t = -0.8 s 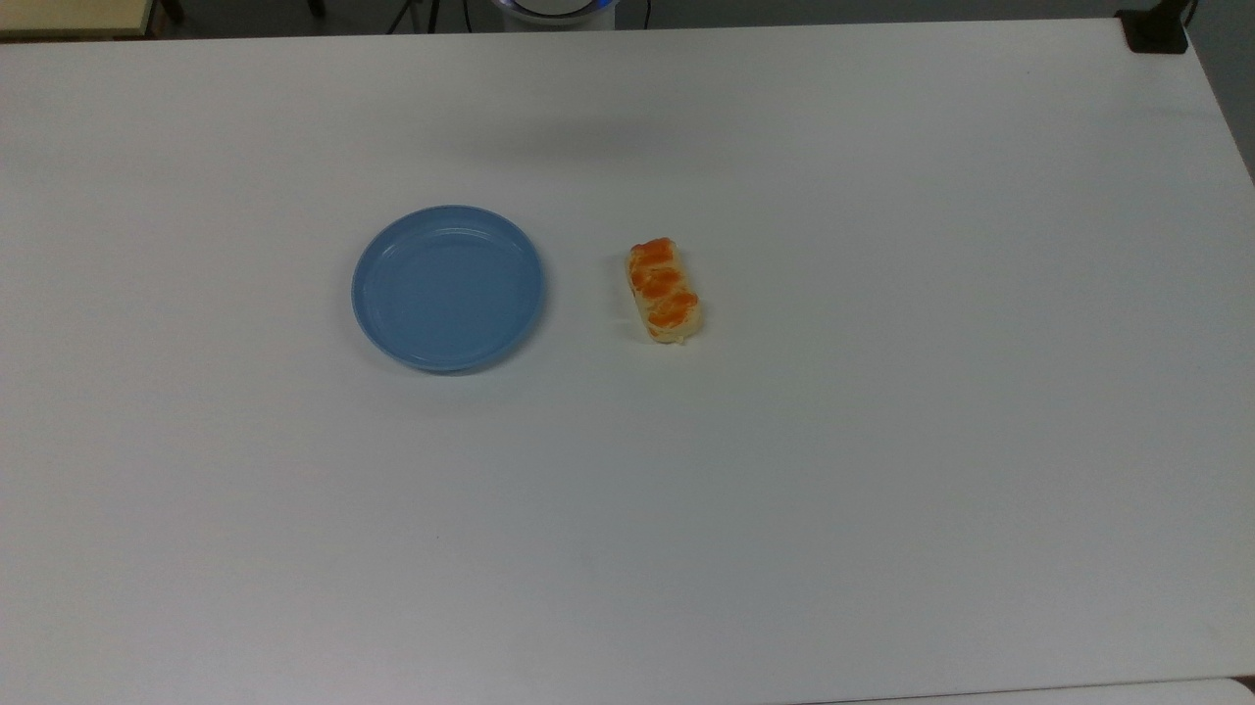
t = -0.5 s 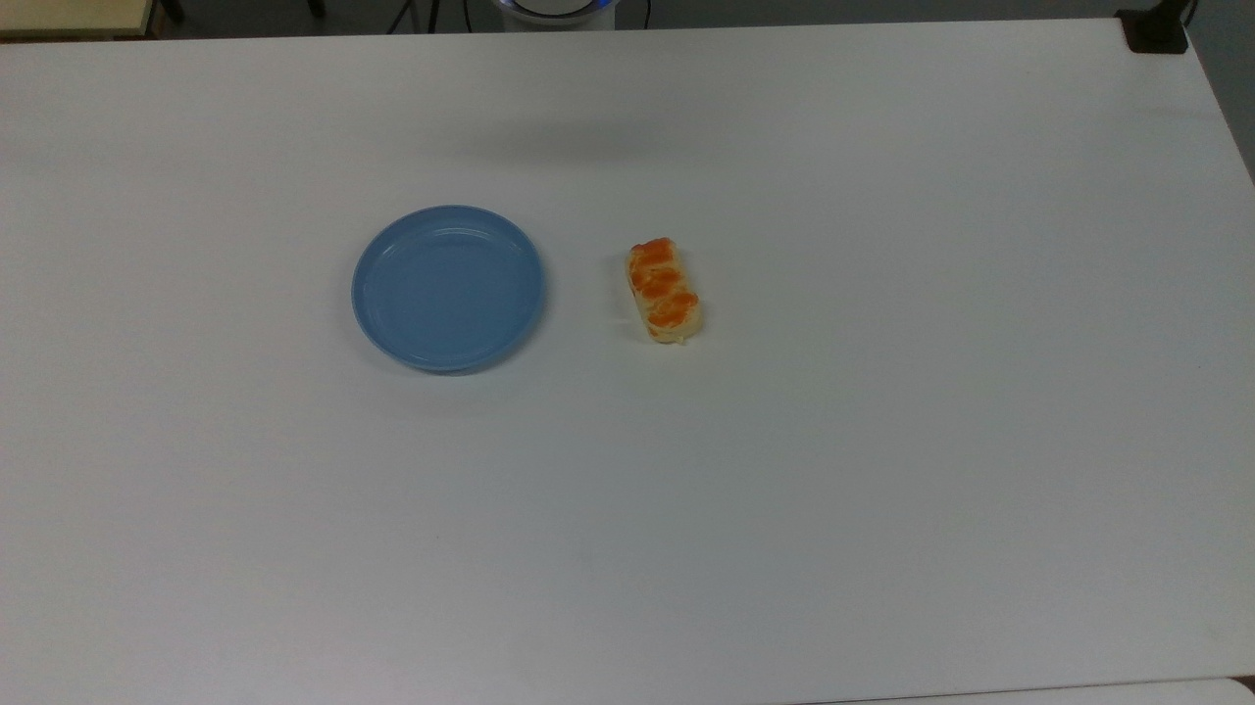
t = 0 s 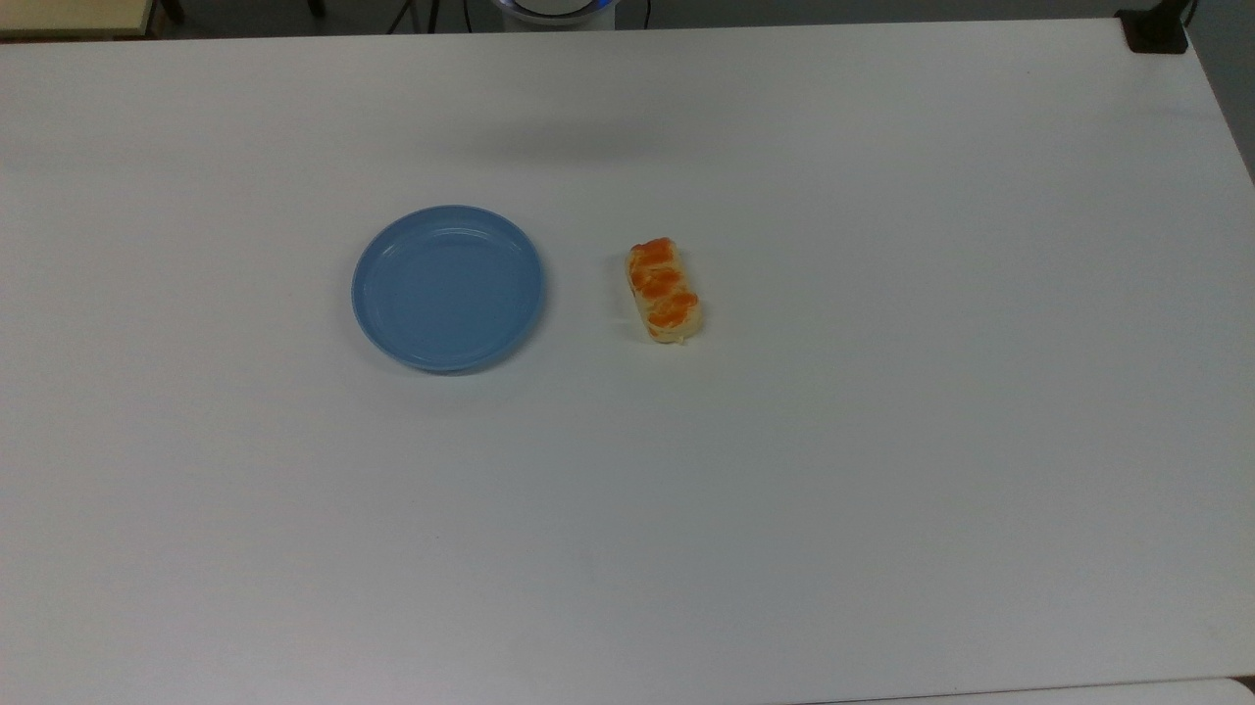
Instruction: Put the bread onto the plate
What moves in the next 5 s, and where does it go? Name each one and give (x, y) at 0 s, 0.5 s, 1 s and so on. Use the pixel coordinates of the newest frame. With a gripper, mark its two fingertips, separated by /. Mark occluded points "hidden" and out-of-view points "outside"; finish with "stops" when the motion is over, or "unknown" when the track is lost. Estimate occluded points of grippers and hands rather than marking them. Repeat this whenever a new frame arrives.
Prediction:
gripper: outside outside outside outside outside (496, 86)/(601, 82) (587, 180)/(682, 169) (628, 246)/(716, 230) (643, 275)/(724, 258) (638, 291)/(715, 280) (654, 300)/(678, 298)

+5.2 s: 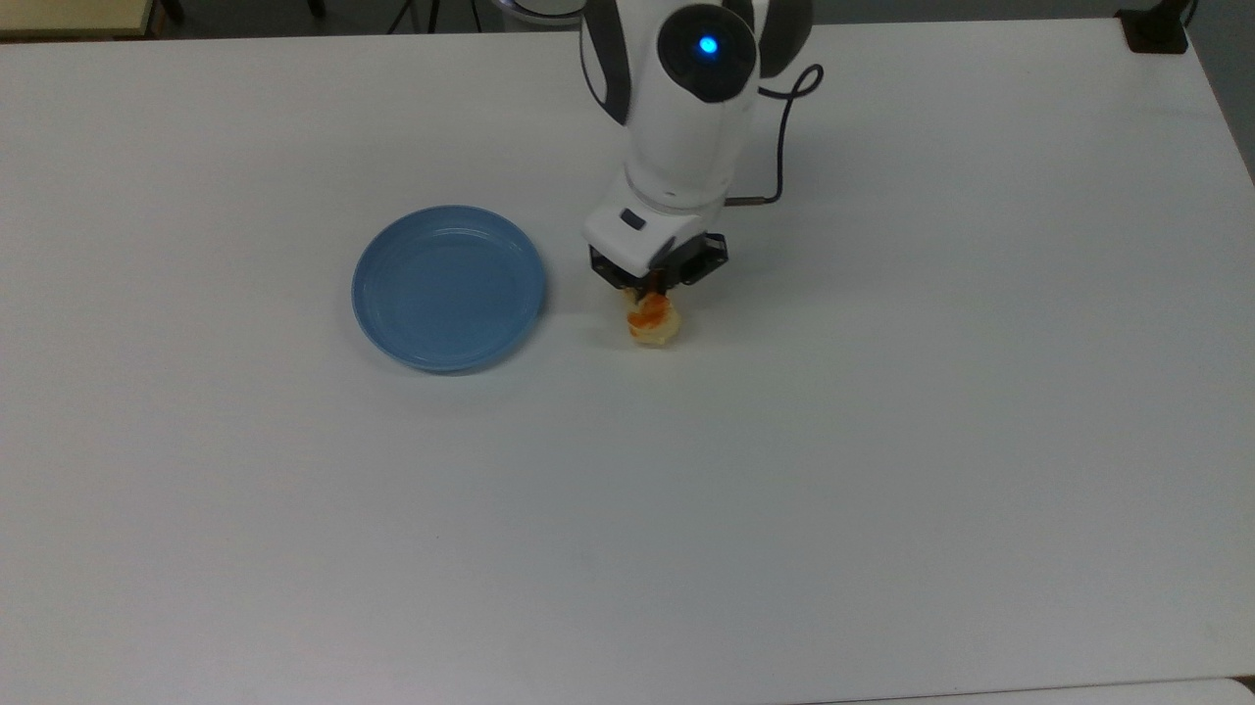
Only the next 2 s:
golden bread roll: (647, 294) (531, 232) (469, 267) (457, 274) (457, 274)
gripper: (640, 296)/(656, 296) (526, 233)/(544, 233) (458, 269)/(474, 267) (431, 274)/(486, 272) (347, 139)/(444, 152)

